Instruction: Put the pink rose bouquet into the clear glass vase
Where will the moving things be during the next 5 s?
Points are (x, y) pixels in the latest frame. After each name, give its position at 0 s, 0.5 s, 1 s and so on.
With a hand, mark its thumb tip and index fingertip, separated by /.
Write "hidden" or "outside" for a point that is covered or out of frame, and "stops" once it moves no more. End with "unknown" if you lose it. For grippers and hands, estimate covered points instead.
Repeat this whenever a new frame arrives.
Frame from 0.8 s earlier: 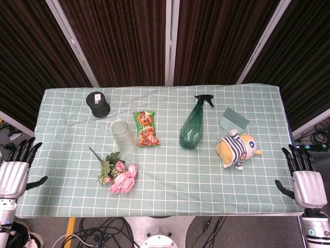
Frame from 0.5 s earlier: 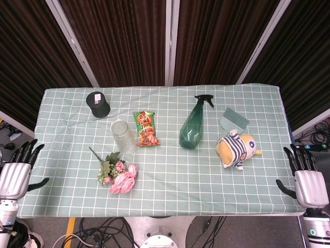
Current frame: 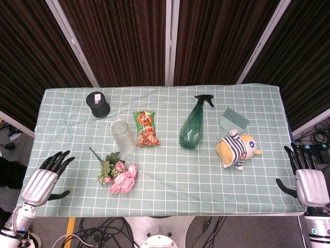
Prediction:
pink rose bouquet: (118, 173) (118, 173) (118, 173) (118, 172) (119, 170) (115, 171) (111, 172) (99, 168) (69, 141) (46, 113) (46, 95)
left robot hand: (69, 192)/(74, 158) (97, 199)/(111, 168) (112, 197)/(130, 168) (118, 193)/(134, 165) (121, 190)/(137, 161) (121, 190)/(135, 163) (120, 189)/(131, 166) (111, 182)/(120, 160) (85, 156)/(91, 132) (65, 121)/(57, 98) (58, 89)/(43, 71)

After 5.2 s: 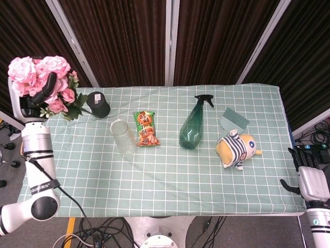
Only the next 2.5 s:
pink rose bouquet: (49, 85) (74, 88) (85, 98) (98, 110) (112, 116) (111, 116)
left robot hand: (53, 74)/(42, 58) (76, 72)/(68, 62) (90, 86)/(83, 76) (98, 102)/(91, 87) (96, 108)/(91, 88) (79, 102)/(76, 85)

